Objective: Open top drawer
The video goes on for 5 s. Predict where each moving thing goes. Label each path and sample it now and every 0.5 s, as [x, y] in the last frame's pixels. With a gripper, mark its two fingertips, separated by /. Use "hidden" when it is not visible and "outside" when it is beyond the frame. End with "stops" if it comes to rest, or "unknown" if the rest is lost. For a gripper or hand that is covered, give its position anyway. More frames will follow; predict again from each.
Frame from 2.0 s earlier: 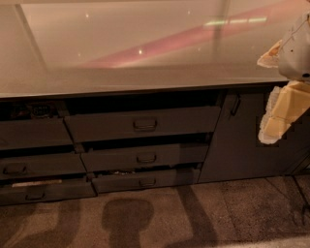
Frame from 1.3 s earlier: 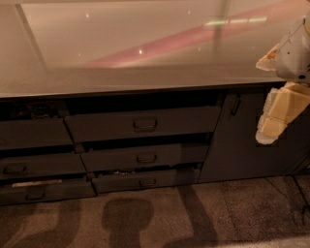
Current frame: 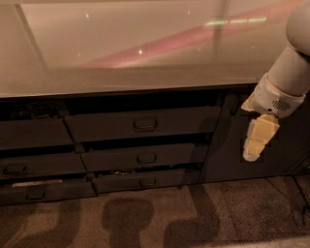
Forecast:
robot gripper with yellow fingers: [243, 107]/[248, 158] [244, 110]/[249, 176] [250, 112]/[254, 190] [251, 115]/[257, 194] [244, 117]/[258, 194] [236, 120]/[260, 194] [233, 121]/[260, 194] [234, 121]/[263, 194] [236, 121]/[270, 194] [233, 123]/[264, 189] [232, 129]/[257, 185]

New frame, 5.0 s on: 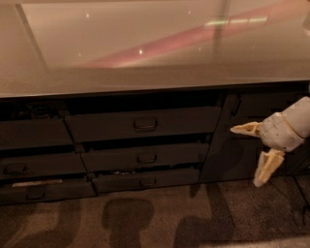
robot gripper with yellow fingers: [232, 129]/[257, 185] [231, 135]/[254, 183] [236, 134]/[259, 189] [240, 132]/[263, 194] [238, 130]/[259, 192] [235, 128]/[255, 190] [212, 108]/[234, 167] [209, 107]/[232, 166] [204, 106]/[229, 165] [197, 100]/[222, 154] [196, 101]/[221, 155]

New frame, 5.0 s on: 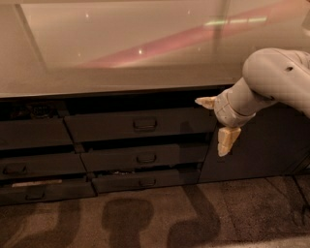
robot gripper with yellow fingers: [196, 101]/[221, 155] [205, 105]/[228, 152] [212, 107]/[231, 152] [209, 110]/[228, 156] [214, 103]/[230, 148] [218, 97]/[232, 140] [217, 97]/[231, 138] [209, 100]/[224, 140] [206, 101]/[221, 140] [199, 103]/[214, 141] [197, 107]/[209, 136]

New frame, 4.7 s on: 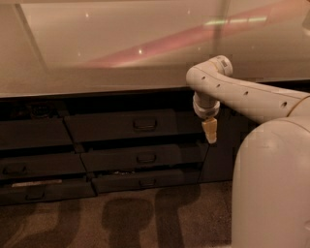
dark gray drawer with metal handle: [143, 122] [143, 122] [143, 122] [143, 122] [143, 122] [143, 122] [143, 124] [143, 126] [143, 128] stops
robot gripper with yellow fingers: [197, 104]/[212, 141] [197, 109]/[207, 134] [198, 114]/[202, 126] [199, 117]/[200, 122] [199, 117]/[200, 122] [199, 117]/[200, 122] [199, 117]/[200, 122] [199, 117]/[201, 124] [199, 115]/[202, 126] [199, 117]/[202, 128] [200, 119]/[203, 129]

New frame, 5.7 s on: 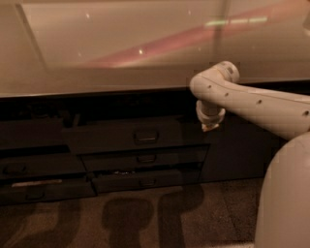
robot gripper with yellow fingers: [201, 123]/[204, 130] [204, 123]/[206, 131] [210, 124]/[213, 129] [211, 123]/[214, 129] [212, 122]/[215, 128] [213, 121]/[216, 127] [211, 119]/[214, 127] [208, 119]/[211, 127] [207, 122]/[210, 127] [202, 123]/[205, 128] [186, 124]/[189, 128]

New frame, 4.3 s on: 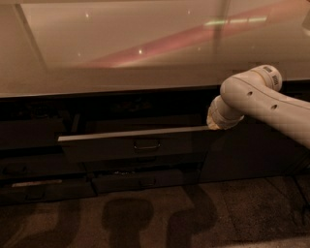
dark gray drawer with metal handle: [144, 136] [144, 136] [144, 136] [144, 136] [144, 136] [144, 136] [144, 136] [144, 137] [144, 138] [144, 141] [145, 147]
robot gripper with yellow fingers: [207, 123]/[210, 128] [192, 123]/[195, 128] [186, 124]/[188, 128] [184, 124]/[187, 128] [183, 124]/[186, 128] [184, 124]/[186, 129] [187, 123]/[190, 127] [190, 122]/[193, 127] [190, 125]/[192, 129] [189, 130]/[191, 135] [187, 140]/[191, 146]

